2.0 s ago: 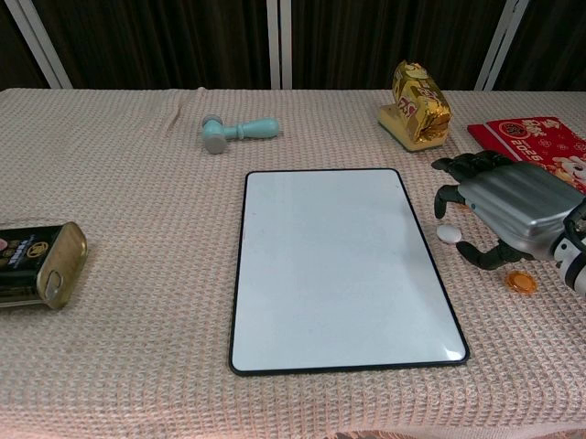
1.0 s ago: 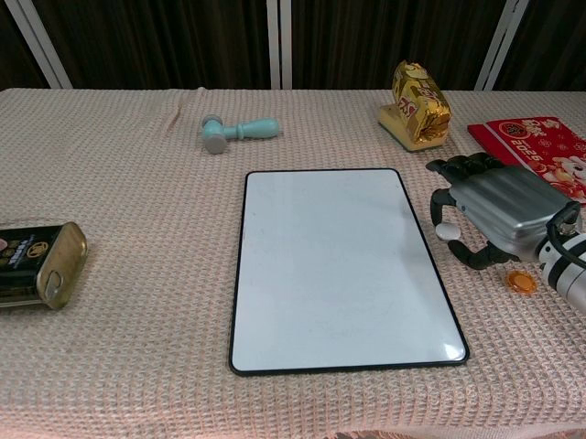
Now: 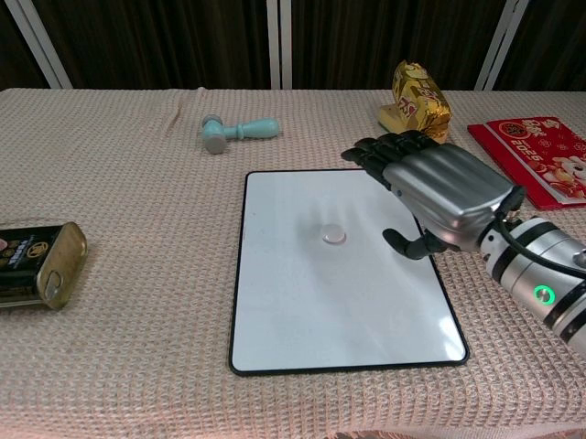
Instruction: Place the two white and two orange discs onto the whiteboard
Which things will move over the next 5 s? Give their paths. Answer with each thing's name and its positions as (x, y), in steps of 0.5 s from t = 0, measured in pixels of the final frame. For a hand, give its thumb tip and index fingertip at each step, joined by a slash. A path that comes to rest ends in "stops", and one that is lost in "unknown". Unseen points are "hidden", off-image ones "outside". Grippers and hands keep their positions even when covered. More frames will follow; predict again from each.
white disc: hidden (520, 231) (520, 231) (520, 231) (518, 232) (493, 226) (408, 222) (365, 230) (357, 232) (352, 232) (352, 232)
five-fingered robot hand: (386, 233)/(357, 161) (539, 226)/(517, 193) (543, 237)/(523, 207) (540, 246)/(521, 217) (528, 245)/(513, 220) (501, 237)/(487, 214) (416, 234)/(402, 210) (374, 241)/(359, 218) (365, 243)/(350, 220) (362, 245)/(339, 215) (404, 232)/(368, 174)

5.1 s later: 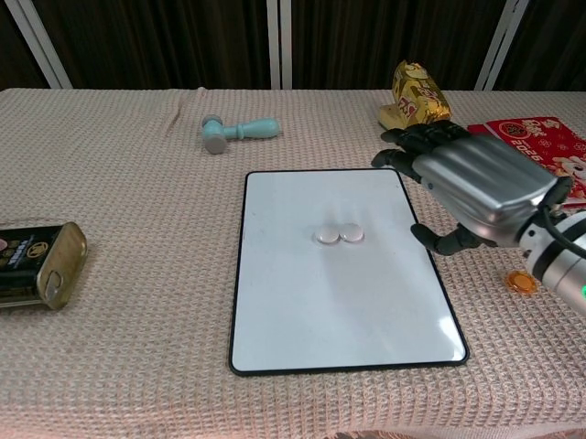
orange disc: (522, 282) (522, 282) (522, 282) (522, 282) (521, 281) (522, 275) (400, 241) (333, 260) (322, 266) stops
five-fingered robot hand: (415, 229)/(375, 164) (536, 271)/(507, 235) (547, 287)/(522, 258) (536, 294)/(512, 265) (530, 295)/(509, 267) (531, 291)/(512, 262) (411, 255)/(390, 228) (344, 273)/(320, 246) (397, 243)/(374, 192) (470, 209)/(449, 145) (484, 212)/(465, 173)

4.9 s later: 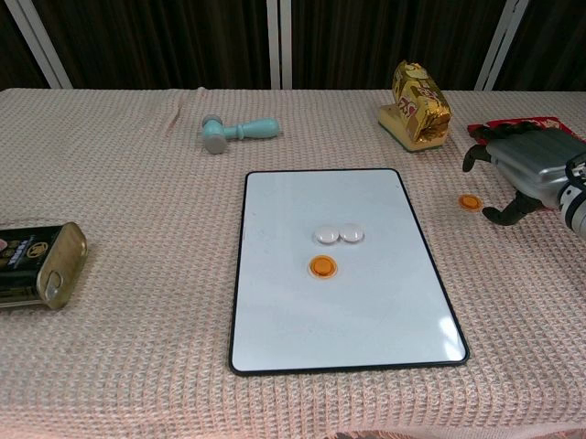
orange disc: (470, 202) (470, 202) (471, 202) (428, 205) (365, 237) (351, 263) (349, 263) (355, 262) stops
five-fingered robot hand: (486, 211)/(466, 169) (475, 217)/(461, 189) (473, 214)/(464, 192) (434, 219)/(420, 195) (373, 251)/(354, 224) (359, 277)/(340, 251) (357, 276)/(338, 252) (363, 275)/(343, 252) (362, 276)/(343, 254) (365, 277)/(340, 251) (370, 277)/(345, 251)

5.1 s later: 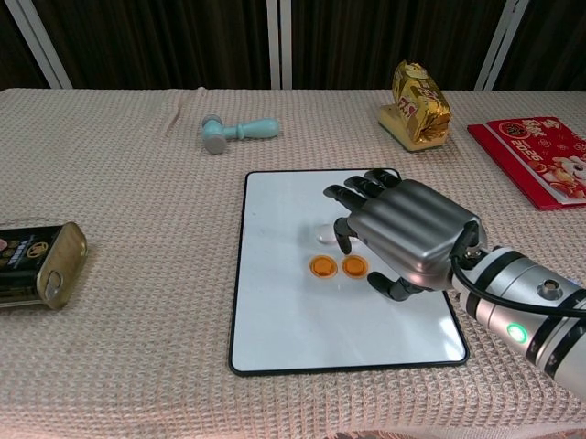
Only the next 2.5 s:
five-fingered robot hand: (372, 277)/(346, 251) (363, 276)/(342, 253) (359, 276)/(336, 253) (360, 275)/(321, 229) (443, 235)/(421, 153) outside

